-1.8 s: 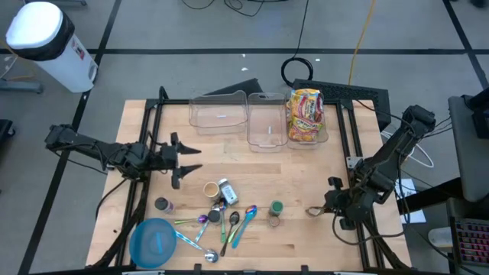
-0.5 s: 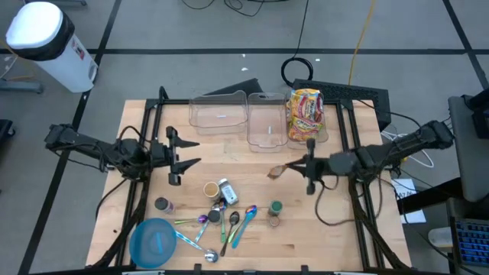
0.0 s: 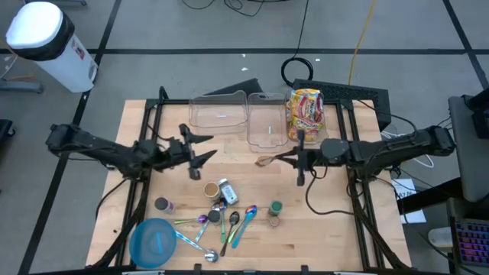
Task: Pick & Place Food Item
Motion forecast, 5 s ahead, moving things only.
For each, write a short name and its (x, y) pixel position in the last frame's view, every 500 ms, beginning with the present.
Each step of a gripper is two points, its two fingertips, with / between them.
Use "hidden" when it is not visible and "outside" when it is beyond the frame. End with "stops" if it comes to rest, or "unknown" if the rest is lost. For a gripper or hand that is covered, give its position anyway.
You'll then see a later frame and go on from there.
brown spice jar: (264, 161) (261, 145) (259, 145) (258, 148) (254, 146) (247, 129) (215, 104) (205, 100) (203, 101) (203, 102) (203, 105)
robot's left gripper: (214, 136)/(218, 150) (252, 132)/(255, 145) (255, 129)/(258, 142) (256, 133)/(259, 146) (256, 136)/(258, 140) (245, 120)/(245, 120) (209, 93)/(210, 93) (202, 96)/(202, 96) (199, 98)/(200, 98) (197, 98)/(201, 100) (195, 97)/(204, 100)
robot's right gripper: (275, 156)/(275, 156) (270, 140)/(270, 140) (269, 138)/(269, 138) (264, 138)/(264, 138) (264, 137)/(264, 137) (271, 132)/(272, 128) (277, 132)/(280, 121) stops

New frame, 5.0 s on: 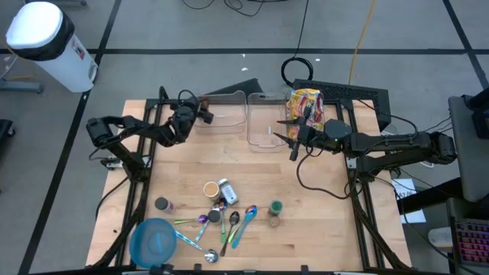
robot's left gripper: (195, 97)/(204, 100) (194, 95)/(205, 99) (198, 95)/(209, 100) (201, 147)/(205, 157) (172, 182)/(180, 188) (155, 194)/(166, 200) (151, 196)/(162, 201) (152, 199)/(164, 204) (152, 197)/(163, 203) (165, 182)/(171, 192) (165, 191)/(169, 202)
robot's right gripper: (274, 132)/(277, 122) (274, 132)/(277, 122) (274, 132)/(277, 122) (274, 132)/(277, 122) (274, 132)/(277, 122) (274, 133)/(277, 123) (274, 139)/(276, 129) stops

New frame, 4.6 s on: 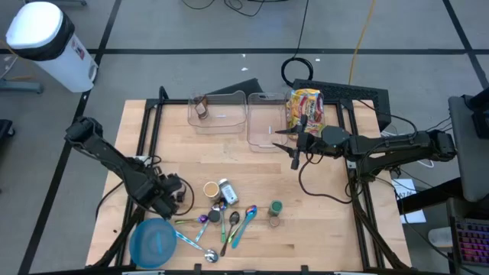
pink spice bottle with black cap: hidden hidden hidden (189, 175) (220, 154) (249, 157) (252, 155) (250, 151) (248, 151) hidden hidden
robot's left gripper: (164, 184)/(169, 195) (167, 192)/(170, 202) (170, 191)/(173, 199) (183, 172)/(186, 178) (228, 150)/(231, 157) (254, 154)/(255, 161) (253, 152)/(255, 161) (250, 140)/(253, 162) (250, 136)/(252, 154) stops
robot's right gripper: (273, 142)/(276, 132) (273, 142)/(276, 132) (273, 142)/(276, 132) (273, 142)/(276, 132) (260, 159)/(260, 143) (250, 165)/(249, 147) (249, 161)/(248, 153) (248, 158)/(248, 151) stops

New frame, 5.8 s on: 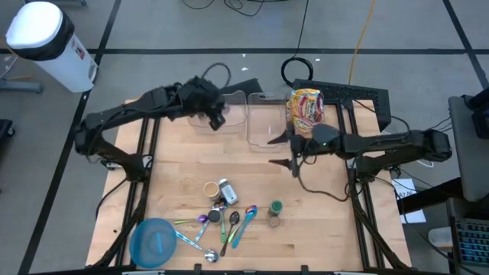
robot's left gripper: (216, 99)/(222, 108) (199, 104)/(206, 109) (195, 112)/(202, 116) (192, 110)/(205, 118) (197, 101)/(210, 109) (193, 109)/(202, 122) (197, 128)/(202, 142) stops
robot's right gripper: (269, 158)/(268, 142) (270, 157)/(270, 141) (270, 157)/(270, 141) (270, 157)/(269, 141) (270, 157)/(270, 141) (271, 158)/(270, 143) (269, 170)/(266, 154) (291, 197)/(287, 183) (295, 205)/(292, 192) (299, 221)/(293, 208) (304, 223)/(296, 210)

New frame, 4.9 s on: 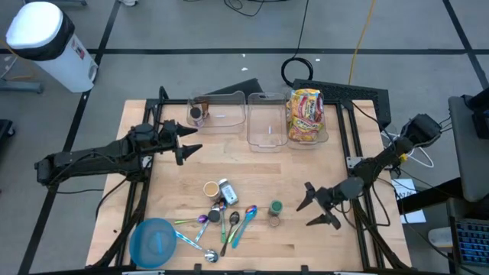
spice bottle with green cap: (276, 209) (276, 209) (276, 209) (275, 209) (273, 204) (271, 202) (271, 201) (271, 200) (272, 201) (276, 193) (275, 177)
robot's right gripper: (306, 225)/(297, 212) (300, 216)/(294, 202) (295, 216)/(292, 202) (283, 221)/(281, 207) (273, 213)/(275, 200) (270, 207)/(272, 194) (268, 207)/(269, 194) (268, 205)/(269, 196) (269, 210)/(269, 201) (270, 202)/(271, 192) (268, 185)/(268, 175)

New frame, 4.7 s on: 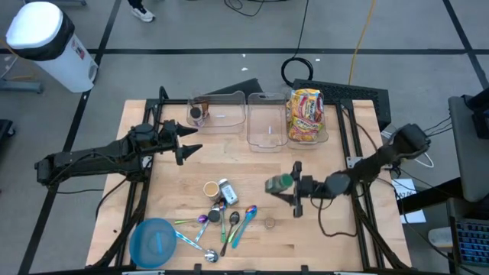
spice bottle with green cap: (279, 183) (272, 173) (262, 178) (262, 179) (262, 179) (257, 169) (245, 143) (232, 117) (226, 113) (220, 108) (213, 104)
robot's left gripper: (198, 130)/(203, 145) (198, 129)/(203, 144) (208, 132)/(207, 147) (242, 150)/(238, 168) (266, 169)/(265, 189) (266, 170)/(265, 188) (260, 159)/(261, 170) (230, 109)/(236, 117) (213, 95)/(221, 99) (211, 100)/(219, 104) (210, 100)/(218, 103)
robot's right gripper: (271, 192)/(272, 181) (267, 182)/(267, 172) (260, 186)/(260, 176) (262, 189)/(262, 179) (262, 189)/(262, 179) (262, 189)/(262, 179) (262, 190)/(262, 174) (267, 193)/(266, 172) stops

